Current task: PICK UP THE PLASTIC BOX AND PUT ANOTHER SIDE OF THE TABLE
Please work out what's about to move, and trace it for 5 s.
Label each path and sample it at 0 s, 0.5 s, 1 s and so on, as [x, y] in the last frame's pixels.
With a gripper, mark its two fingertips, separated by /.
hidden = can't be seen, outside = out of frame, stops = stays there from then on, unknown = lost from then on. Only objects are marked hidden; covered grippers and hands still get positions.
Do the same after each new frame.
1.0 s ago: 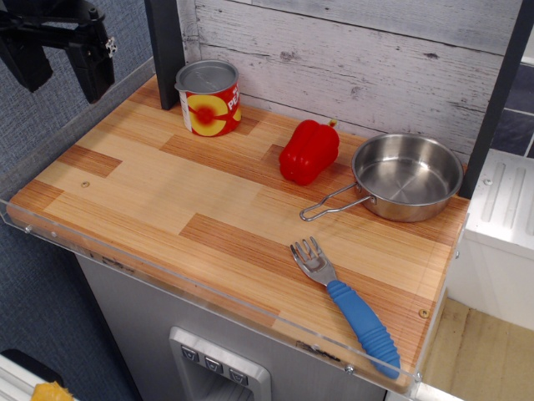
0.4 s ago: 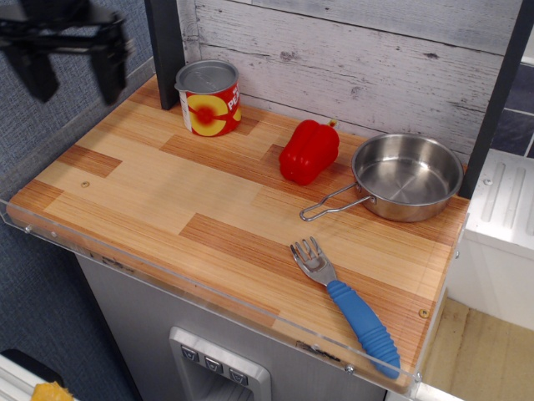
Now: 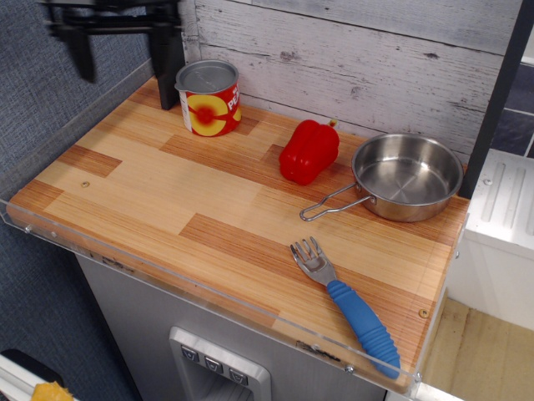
red and yellow peach can: [209, 99] [209, 99] [209, 99] [209, 99] [213, 101] [222, 113] [234, 130] [243, 140] [259, 150] [254, 152] [250, 155]
black robot gripper: [88, 81]/[161, 76] [128, 77]/[183, 59] [143, 76]/[187, 53] [146, 73]/[187, 53] [154, 92]/[195, 72] [160, 104]/[205, 85] [169, 119]/[219, 103] [189, 124]/[240, 107] [224, 130]/[279, 119] [201, 113]/[259, 101] [179, 95]/[239, 82]

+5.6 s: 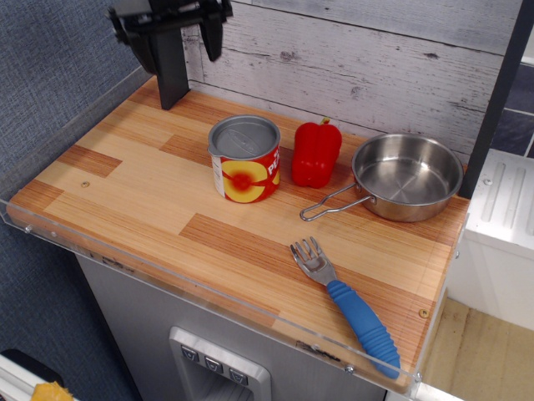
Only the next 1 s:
black robot gripper: [152, 74]/[214, 60] [101, 93]/[161, 89] [50, 113]/[107, 117]

